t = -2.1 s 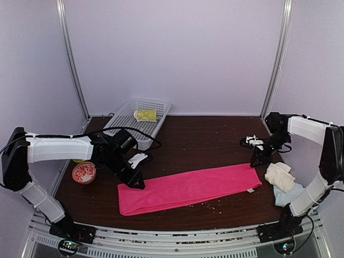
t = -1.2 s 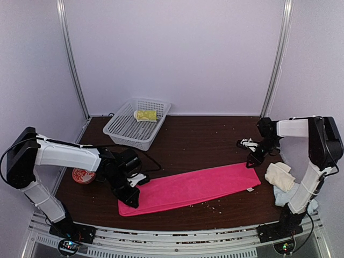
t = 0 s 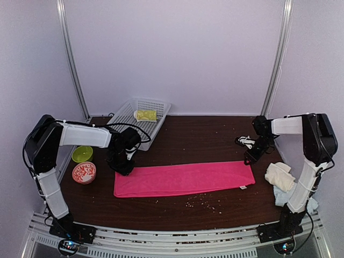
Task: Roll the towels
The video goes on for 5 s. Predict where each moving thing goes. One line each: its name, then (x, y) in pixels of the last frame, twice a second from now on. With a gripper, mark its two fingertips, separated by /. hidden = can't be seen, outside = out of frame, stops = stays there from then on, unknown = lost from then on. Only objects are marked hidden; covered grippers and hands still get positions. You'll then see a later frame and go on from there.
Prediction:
pink towel: (183, 179) (183, 179) (183, 179) (183, 178) (183, 178) (183, 178) (184, 178) (191, 174) (192, 174) (188, 175) (183, 177)
robot's left gripper: (123, 172)/(126, 174) (117, 181)/(119, 181) (116, 193)/(119, 193) (114, 193)/(117, 193) (119, 177)/(123, 177) (117, 185)/(120, 186) (117, 184)/(120, 185) (119, 181)/(122, 182) (125, 177)/(127, 178) (127, 180)/(129, 181) (129, 180)/(132, 180)
robot's right gripper: (246, 163)/(249, 159) (249, 162)/(252, 157) (248, 177)/(250, 172) (248, 172)/(252, 167) (246, 166)/(251, 162) (246, 172)/(250, 168) (248, 170)/(248, 170) (255, 148)/(255, 148) (244, 150)/(244, 150) (224, 162)/(225, 162) (199, 164)/(199, 164)

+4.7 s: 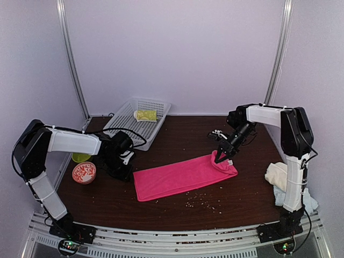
pink towel: (186, 176) (181, 178) (177, 179) (173, 179) (170, 180) (164, 181) (161, 182) (158, 183) (165, 181) (188, 169) (194, 165)
robot's left gripper: (127, 180)/(129, 180) (130, 180)/(133, 180) (134, 180)/(136, 180) (128, 183)/(132, 183) (125, 182)/(125, 182) (125, 188)/(126, 188) (127, 188)/(127, 188) (126, 188)/(127, 188) (119, 182)/(120, 182) (126, 185)/(127, 185) (148, 167)/(149, 167)
robot's right gripper: (216, 163)/(217, 163) (191, 164)/(191, 164) (170, 167)/(170, 167) (152, 173)/(152, 173) (149, 176)/(149, 176) (141, 177)/(141, 177) (137, 179)/(137, 179) (131, 181)/(131, 181) (148, 179)/(148, 179) (186, 155)/(186, 155) (183, 146)/(183, 146)

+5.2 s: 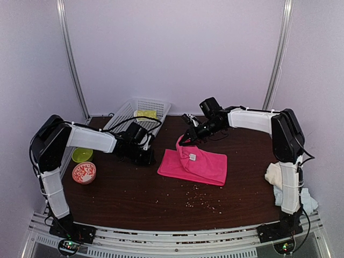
robot's left gripper: (154, 163)/(156, 163) (159, 170)/(161, 170) (159, 170)/(160, 170) (153, 170)/(155, 170) (167, 147)/(170, 147) (179, 167)/(179, 167) (161, 176)/(162, 176) (170, 145)/(175, 147) (169, 150)/(174, 152) (162, 152)/(167, 154) (176, 156)/(179, 158)
robot's right gripper: (180, 144)/(180, 144) (172, 157)/(173, 157) (167, 159)/(169, 160) (164, 150)/(169, 154) (192, 150)/(195, 150) (214, 163)/(216, 162) (218, 166)/(221, 165) (221, 164)/(224, 163) (226, 166)/(229, 164) (228, 167)/(231, 165) (226, 150)/(230, 148)

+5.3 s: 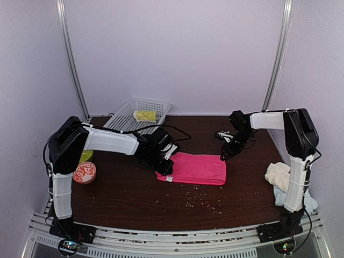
pink towel: (192, 168) (195, 170) (196, 171) (197, 171) (194, 174) (192, 178) stops
robot's left gripper: (169, 171)/(172, 173) (168, 165)/(168, 165) (171, 143)/(175, 146) (198, 171)/(200, 173) (189, 195)/(190, 197) (172, 190)/(174, 193) (182, 144)/(186, 146) (176, 154)/(179, 155) (169, 152)/(173, 153) (189, 169)/(192, 181) (190, 198)/(190, 209)
robot's right gripper: (222, 159)/(226, 157) (229, 165)/(230, 165) (227, 179)/(228, 177) (209, 149)/(211, 148) (190, 153)/(192, 153) (196, 145)/(200, 144) (204, 147)/(207, 147) (200, 157)/(203, 157) (200, 146)/(203, 145) (227, 125)/(240, 120) (226, 144)/(235, 139)

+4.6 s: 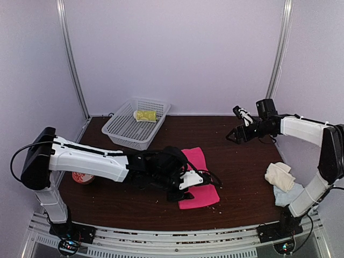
robot's left gripper: (191, 185)/(193, 197) (191, 199)/(192, 209) (197, 201)/(198, 211) (197, 203)/(197, 204) (193, 197)/(193, 197) (194, 201)/(195, 201) (194, 203)/(194, 203) (190, 203)/(193, 203) (166, 179)/(171, 182) (198, 197)/(199, 209) (192, 199)/(191, 211)
robot's right gripper: (226, 138)/(237, 133) (226, 144)/(235, 139) (226, 144)/(235, 138) (228, 148)/(234, 140) (225, 192)/(224, 180) (204, 208)/(202, 195) (200, 205)/(199, 197) (197, 204)/(197, 203) stops

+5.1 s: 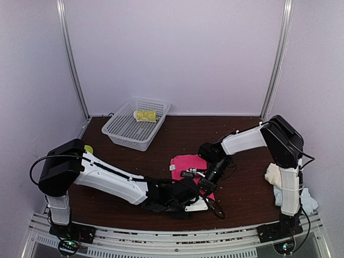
robot's left gripper: (192, 198)/(191, 210) (194, 202)/(194, 203) (199, 202)/(199, 202) (198, 200)/(198, 200) (197, 200)/(197, 200) (194, 199)/(195, 200) (167, 174)/(171, 180) (195, 190)/(196, 202) (192, 196)/(192, 204) (192, 196)/(192, 202) (196, 197)/(196, 200)
robot's right gripper: (196, 201)/(197, 201) (199, 198)/(200, 197) (225, 152)/(224, 149) (221, 184)/(219, 176) (204, 206)/(203, 194) (199, 202)/(199, 199) (199, 206)/(199, 205) (197, 201)/(197, 201) (197, 201)/(197, 201) (199, 201)/(199, 200) (211, 151)/(212, 147)

